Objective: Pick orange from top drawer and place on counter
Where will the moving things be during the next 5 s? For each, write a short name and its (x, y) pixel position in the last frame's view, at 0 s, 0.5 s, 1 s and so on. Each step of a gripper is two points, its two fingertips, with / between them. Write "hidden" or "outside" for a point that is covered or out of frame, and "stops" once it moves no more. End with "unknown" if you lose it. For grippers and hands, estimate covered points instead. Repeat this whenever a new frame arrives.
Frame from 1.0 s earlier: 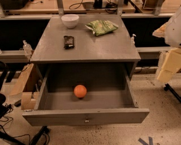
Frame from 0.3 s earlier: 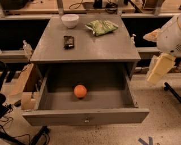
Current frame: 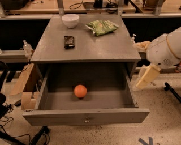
orange: (80, 91) (80, 91) (80, 91) (80, 91) (80, 91) (80, 91) (80, 91) (80, 91) (79, 91) (84, 85) (90, 79)
robot gripper: (133, 46)/(134, 89) (119, 48)/(119, 91) (114, 50)/(113, 92) (103, 56)/(100, 95) (94, 63)/(90, 98) (90, 69)/(83, 100) (87, 74)/(80, 103) (80, 80)/(75, 103) (76, 83)/(72, 102) (80, 78)/(77, 95) (84, 73)/(83, 89)

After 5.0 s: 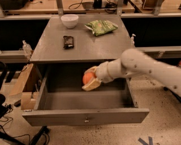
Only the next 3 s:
orange: (90, 79) (103, 59) (109, 40) (109, 37) (108, 38) (107, 42) (105, 46)
robot gripper: (84, 73)/(83, 89) (98, 52)/(96, 69) (104, 34)/(102, 50) (103, 30)/(101, 43) (102, 32)/(100, 43) (101, 36)/(99, 46) (100, 40)/(98, 49)

